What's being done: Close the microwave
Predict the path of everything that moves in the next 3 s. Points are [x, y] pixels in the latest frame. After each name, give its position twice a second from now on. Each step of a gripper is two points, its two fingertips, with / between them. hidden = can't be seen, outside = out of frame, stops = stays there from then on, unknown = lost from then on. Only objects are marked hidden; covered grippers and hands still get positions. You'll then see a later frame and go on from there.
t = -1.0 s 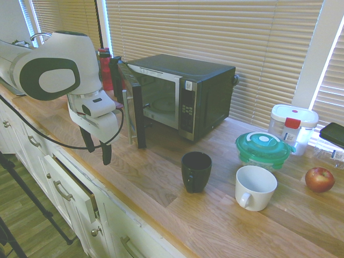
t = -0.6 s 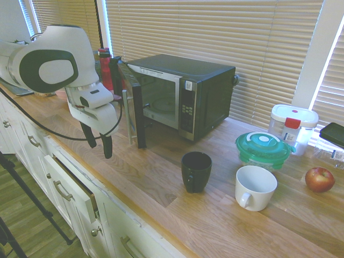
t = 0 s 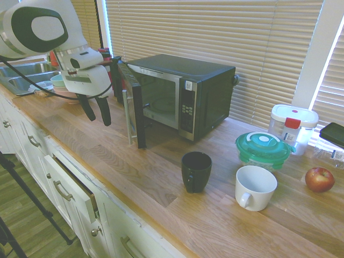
black microwave door: [130, 100] [130, 100] [130, 100] [139, 98] [147, 96] stops
gripper: [108, 121]/[94, 117] [105, 107]/[91, 105] [123, 100]/[110, 98] [149, 97]/[136, 95] [165, 94]/[150, 91] [165, 94]/[150, 92] [144, 88]/[128, 87]

